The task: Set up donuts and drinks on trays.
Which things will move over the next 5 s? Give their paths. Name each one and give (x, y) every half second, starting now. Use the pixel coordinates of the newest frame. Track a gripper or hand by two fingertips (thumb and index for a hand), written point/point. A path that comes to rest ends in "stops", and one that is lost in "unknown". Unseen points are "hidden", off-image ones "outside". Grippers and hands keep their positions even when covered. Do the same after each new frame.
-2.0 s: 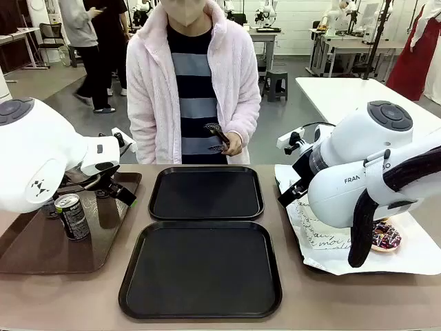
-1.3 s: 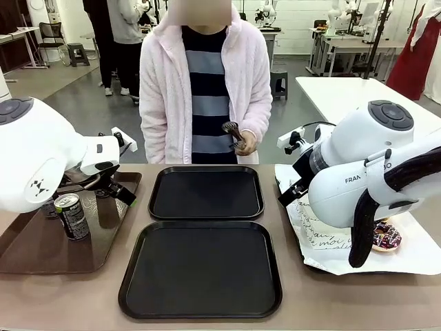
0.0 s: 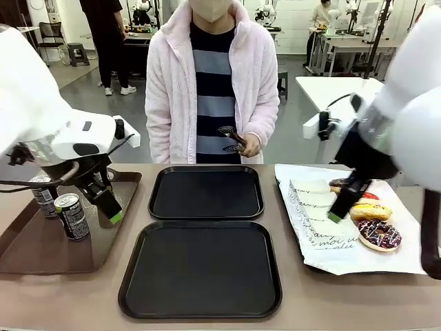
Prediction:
chocolate glazed donut: (345, 186) (345, 186) (345, 186) (345, 186) (345, 186) (345, 186) (347, 186) (345, 186) (345, 186) (339, 177) (332, 166)
metal tongs: (234, 139) (234, 140) (232, 141) (232, 142) (251, 141) (282, 139) (341, 156) (364, 162) (358, 168) (345, 164) (331, 157)
hand on the right: (243, 141)/(239, 152) (243, 141)/(239, 152) (243, 141)/(238, 153) (242, 142)/(237, 154) (259, 140)/(257, 152) (288, 137)/(290, 149) (336, 144)/(348, 153) (356, 147)/(371, 154) (354, 154)/(367, 158) (341, 153)/(352, 157) (325, 151)/(335, 154)
robot's left gripper: (116, 219)/(94, 196) (115, 216)/(92, 192) (113, 188)/(94, 189) (71, 161)/(68, 189) (31, 154)/(35, 187) outside/(4, 183) outside/(4, 184) outside/(4, 184) outside/(4, 184) outside/(5, 183) (19, 132)/(6, 163)
robot's right gripper: (351, 191)/(330, 217) (364, 188)/(345, 216) (380, 195)/(365, 196) (427, 179)/(437, 150) outside outside stops

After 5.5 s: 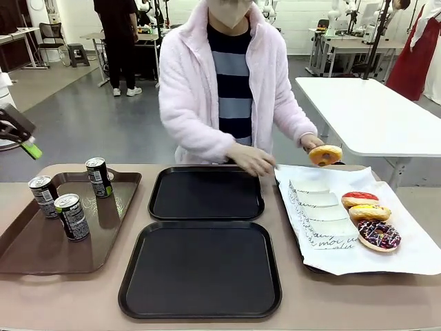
black and green drink can: (72, 217) (72, 217) (72, 217) (72, 217) (72, 217) (72, 217) (72, 218) (69, 220) (66, 222) (53, 201) (37, 174)
chocolate glazed donut: (325, 155) (313, 141) (231, 145) (205, 150) (217, 169) (229, 184) (237, 194) stops
white paper holder with script: (310, 191) (287, 169) (219, 167) (204, 165) (219, 180) (231, 193) (239, 203) stops
metal tongs: (317, 151) (306, 140) (250, 142) (237, 142) (259, 137) (262, 138) (260, 141) (258, 142) (257, 143) (307, 159) (369, 179)
hand on the left: (276, 165)/(271, 173) (271, 161)/(269, 173) (208, 152)/(207, 166) (192, 146)/(192, 161) (205, 163)/(207, 177) (199, 159)/(201, 168) (189, 149)/(188, 155) (182, 147)/(180, 152) (174, 145)/(171, 149) (179, 143)/(176, 148) (187, 142)/(184, 147)
hand on the right: (310, 148)/(318, 150) (296, 141)/(305, 145) (264, 141)/(264, 148) (249, 137)/(246, 147) (260, 139)/(258, 149) (260, 140)/(257, 150) (257, 140)/(253, 150) (257, 141)/(256, 151) (258, 141)/(258, 152) (303, 153)/(310, 161) (358, 167)/(374, 172)
robot's left gripper: (37, 158)/outside (69, 181)/(30, 186) (66, 180)/(27, 185) (66, 182)/(27, 185) (79, 197)/(43, 194) (84, 207)/(49, 205) (87, 213)/(51, 213) (84, 214)/(59, 215) (74, 218)/(64, 218) (73, 197)/(48, 197) (54, 170)/(26, 171)

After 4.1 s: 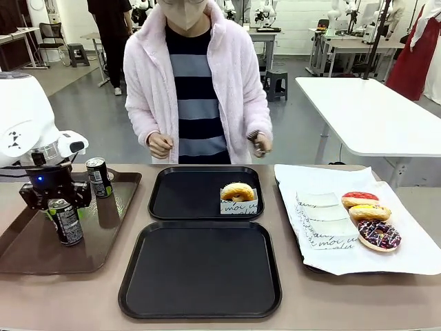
black and green drink can: (65, 222) (50, 195) (44, 173) (81, 171) (117, 169) (145, 171) (166, 176) (165, 182) (150, 189) (134, 195) (124, 202)
red glazed donut: (360, 201) (360, 201) (358, 196) (346, 174) (335, 152) (323, 139) (311, 132) (283, 131) (243, 134) (203, 138) (226, 195)
white paper holder with script: (317, 205) (317, 205) (317, 205) (317, 205) (316, 205) (298, 189) (268, 162) (244, 150) (225, 149) (205, 148) (232, 210)
metal tongs: (257, 143) (319, 163) (366, 176) (347, 162) (329, 148) (317, 140) (309, 135) (291, 131) (266, 127) (242, 123) (264, 123)
hand on the left: (172, 144)/(170, 148) (180, 143)/(178, 147) (195, 144)/(192, 149) (233, 152)/(234, 160) (272, 161)/(275, 170) (274, 158)/(277, 169) (250, 148)/(252, 160) (229, 143)/(231, 155) (209, 140)/(212, 151) (189, 137)/(193, 148) (212, 190)/(213, 211)
hand on the right: (258, 141)/(258, 152) (314, 156)/(323, 163) (355, 165)/(370, 170) (337, 155)/(349, 161) (319, 146)/(329, 151) (308, 141)/(316, 147) (302, 140)/(308, 146) (290, 137)/(293, 143) (275, 131)/(274, 139) (260, 126)/(254, 134) (266, 129)/(263, 138)
robot's left gripper: (71, 218)/(65, 219) (69, 186)/(44, 187) (54, 171)/(26, 171) (80, 170)/(54, 170) (126, 166)/(103, 165) (163, 168)/(142, 165) (186, 173)/(167, 170) (136, 214)/(114, 209) (112, 218)/(88, 212) (143, 197)/(122, 191) (171, 188)/(151, 185)

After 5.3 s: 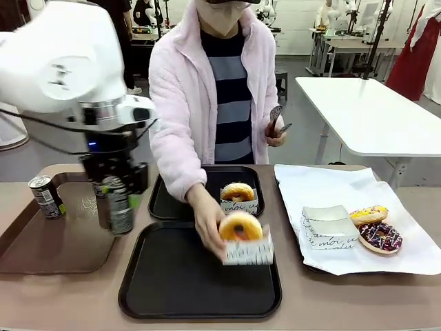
black and green drink can: (118, 205) (129, 197) (140, 189) (170, 180) (179, 183) (176, 185) stops
red glazed donut: (240, 230) (239, 251) (237, 272) (237, 277) stops
yellow glazed donut: (368, 216) (368, 216) (368, 216) (368, 216) (368, 216) (368, 216) (366, 207) (364, 195) (356, 182) (325, 160) (309, 147)
white paper holder with script: (247, 248) (244, 265) (241, 282) stops
metal tongs: (277, 123) (263, 125) (249, 126) (238, 122) (236, 126) (281, 142) (313, 155) (339, 165) (353, 171) (319, 157) (300, 148)
hand on the left: (225, 221)/(225, 248) (206, 187)/(204, 204) (186, 153)/(183, 160) outside (159, 145)/(156, 150) outside outside outside outside outside (261, 161)/(262, 171)
hand on the right: (270, 131)/(269, 141) (260, 134)/(257, 143) (251, 137)/(246, 146) (241, 135)/(236, 144) (239, 136)/(234, 145) (281, 140)/(284, 152) (312, 149)/(319, 159) (336, 159)/(347, 165) (348, 164)/(361, 168) (311, 152)/(319, 158) (290, 144)/(295, 152)
robot's left gripper: (133, 205)/(112, 199) (109, 212)/(88, 203) (143, 194)/(122, 188) (186, 176)/(167, 173) (190, 183)/(172, 181) (187, 183)/(170, 180) (186, 187)/(168, 184) (190, 185)/(163, 180) (191, 184)/(162, 179) (188, 165)/(156, 162) (146, 165)/(111, 161)

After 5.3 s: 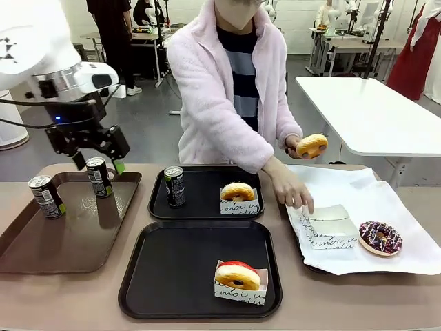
yellow glazed donut: (311, 146) (309, 139) (255, 126) (215, 127) (205, 137) (231, 161) (243, 239) stops
white paper holder with script: (325, 219) (285, 168) (225, 144) (204, 149) (206, 146) (232, 177) (243, 248) stops
metal tongs: (302, 148) (300, 142) (262, 132) (240, 125) (243, 120) (267, 130) (284, 132) (269, 132) (247, 134) (244, 139) (293, 162)
hand on the left: (306, 199)/(311, 212) (268, 154)/(267, 166) (211, 131)/(210, 144) (190, 134)/(190, 148) (192, 132)/(192, 145) (212, 163)/(213, 178) (228, 231)/(230, 253) (196, 144)/(196, 152) (177, 140)/(175, 145) (173, 142)/(171, 147) (179, 142)/(177, 147)
hand on the right: (291, 143)/(297, 152) (289, 142)/(294, 151) (268, 132)/(267, 142) (256, 127)/(252, 137) (256, 128)/(252, 138) (263, 135)/(260, 146) (275, 134)/(271, 143) (264, 137)/(260, 147) (246, 139)/(241, 148) (241, 140)/(237, 150) (282, 158)/(288, 164)
robot's left gripper: (120, 172)/(85, 168) (121, 173)/(85, 169) (120, 171)/(85, 167) (54, 137)/(16, 140) (28, 151)/outside (32, 153)/outside (33, 158)/outside (44, 181)/(8, 183) (56, 184)/(21, 186) (62, 191)/(28, 193) (65, 196)/(32, 198)

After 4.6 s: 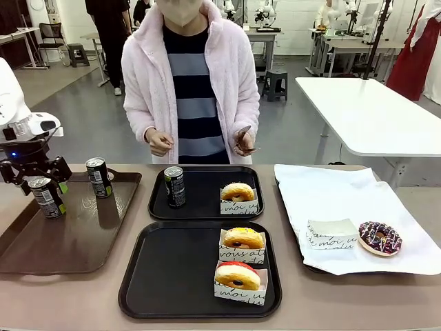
black and green drink can: (47, 197) (47, 197) (45, 196) (33, 190) (22, 184) (14, 185) (10, 188) (25, 189) (53, 202) (64, 212) (110, 230)
dark donut with sprinkles: (380, 239) (380, 239) (375, 232) (351, 200) (327, 169) (315, 150) (311, 139) (276, 134) (224, 132) (201, 135) (203, 144)
white paper holder with script: (332, 234) (332, 234) (332, 234) (331, 234) (330, 234) (329, 228) (311, 196) (230, 150) (201, 150) (200, 146) (204, 153)
metal tongs: (244, 141) (305, 168) (350, 187) (331, 171) (312, 155) (302, 145) (299, 137) (274, 134) (245, 130) (235, 129) (262, 133)
hand on the left: (173, 143)/(170, 148) (181, 142)/(179, 147) (193, 141)/(193, 147) (224, 142)/(225, 149) (254, 143)/(258, 152) (287, 169)/(292, 180) (297, 182)/(299, 195) (216, 139)/(217, 151) (187, 137)/(190, 149) (186, 135)/(189, 145) (189, 141)/(193, 151)
hand on the right: (240, 141)/(237, 151) (293, 162)/(301, 167) (332, 176)/(348, 178) (315, 162)/(329, 166) (298, 149)/(309, 153) (289, 140)/(299, 145) (286, 134)/(296, 138) (269, 131)/(271, 138) (254, 127)/(251, 136) (248, 125)/(244, 135) (259, 135)/(255, 145)
robot's left gripper: (63, 192)/(30, 193) (65, 196)/(33, 198) (53, 199)/(47, 199) (49, 199)/(48, 199) (44, 184)/(21, 184) (18, 183)/outside (19, 185)/outside (33, 188)/(8, 186) (68, 205)/(47, 197) (74, 216)/(54, 206) (121, 237)/(101, 227)

